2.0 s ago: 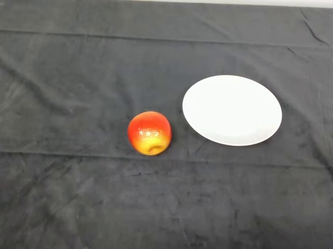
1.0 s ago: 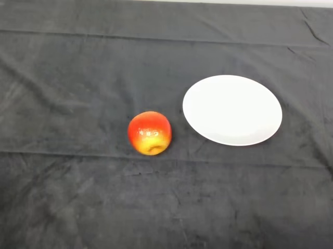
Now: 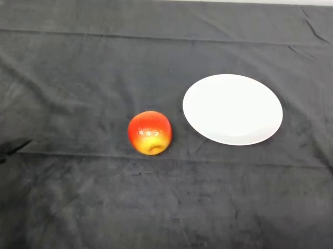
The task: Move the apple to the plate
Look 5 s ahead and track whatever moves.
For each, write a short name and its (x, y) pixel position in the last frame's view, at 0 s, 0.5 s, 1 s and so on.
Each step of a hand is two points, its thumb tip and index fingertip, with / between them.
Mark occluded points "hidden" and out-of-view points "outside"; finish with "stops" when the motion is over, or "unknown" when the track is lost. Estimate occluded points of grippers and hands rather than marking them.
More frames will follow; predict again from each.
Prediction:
red and yellow apple: (150, 133) (150, 133) (150, 133) (150, 133) (150, 133) (157, 132) (165, 133) (165, 128) (168, 116) (203, 96) (217, 108)
black robot hand: (31, 140)/(0, 65) (81, 154)/(0, 67) (129, 159)/(43, 63) (157, 148)/(99, 43) (174, 169)/(128, 73) (185, 160)/(167, 94) (188, 155)/(181, 107) (189, 151)/(183, 103) (190, 139)/(185, 89) (223, 123)/(224, 70) (235, 136)/(238, 83)

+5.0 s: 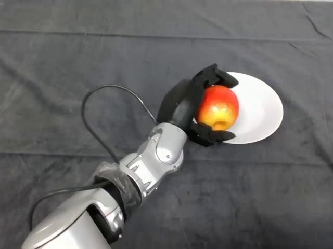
red and yellow apple: (217, 108) (226, 114) (227, 123) (225, 126) (228, 111) (246, 68) (247, 109) (247, 109) (247, 110) (245, 109) (248, 110)
black robot hand: (235, 136)/(238, 83) (242, 143)/(249, 91) (242, 152)/(250, 101) (240, 155)/(247, 105) (235, 168)/(227, 71) (228, 164)/(217, 67) (207, 139)/(182, 39) (164, 113)/(123, 10) (108, 115)/(44, 15) (49, 122)/(0, 34) (11, 137)/(0, 57)

